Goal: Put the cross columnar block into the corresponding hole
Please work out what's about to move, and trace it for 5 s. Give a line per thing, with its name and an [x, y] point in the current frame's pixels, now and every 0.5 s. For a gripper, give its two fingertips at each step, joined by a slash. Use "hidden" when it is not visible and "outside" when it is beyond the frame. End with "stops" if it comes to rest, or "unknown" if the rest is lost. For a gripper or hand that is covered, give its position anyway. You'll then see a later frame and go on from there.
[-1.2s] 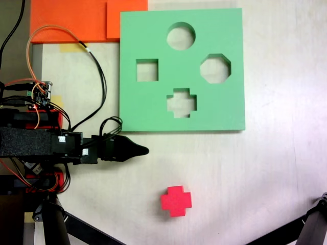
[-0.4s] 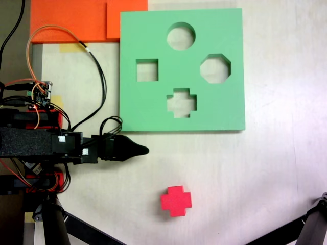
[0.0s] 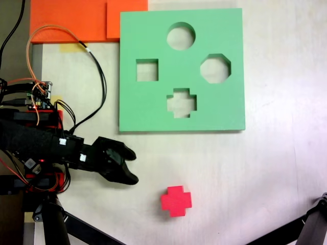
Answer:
red cross-shaped block: [176, 201] [176, 201] [176, 201] [176, 201] [176, 201] [176, 201] [176, 199] [176, 194] [175, 165] [173, 119] [172, 102]
black robot gripper: [137, 181]/[135, 157] [129, 186]/[129, 163] [152, 202]/[154, 170] [165, 213]/[166, 177] [176, 221]/[176, 182] [176, 227]/[177, 187] [177, 215]/[175, 185] [176, 208]/[174, 179] [173, 178]/[170, 148] [168, 131]/[166, 101] [168, 113]/[166, 84]

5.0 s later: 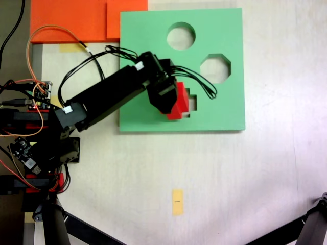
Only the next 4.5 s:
red cross-shaped block: [172, 101] [177, 101] [179, 100] [179, 99] [180, 100] stops
black robot gripper: [168, 112]/[166, 83] [173, 113]/[170, 83] [174, 112]/[173, 82] [175, 112]/[176, 82] [175, 121]/[178, 84] [174, 128]/[175, 86] [118, 144]/[120, 115] [149, 163]/[143, 152] [155, 160]/[150, 156] [148, 152]/[147, 151]

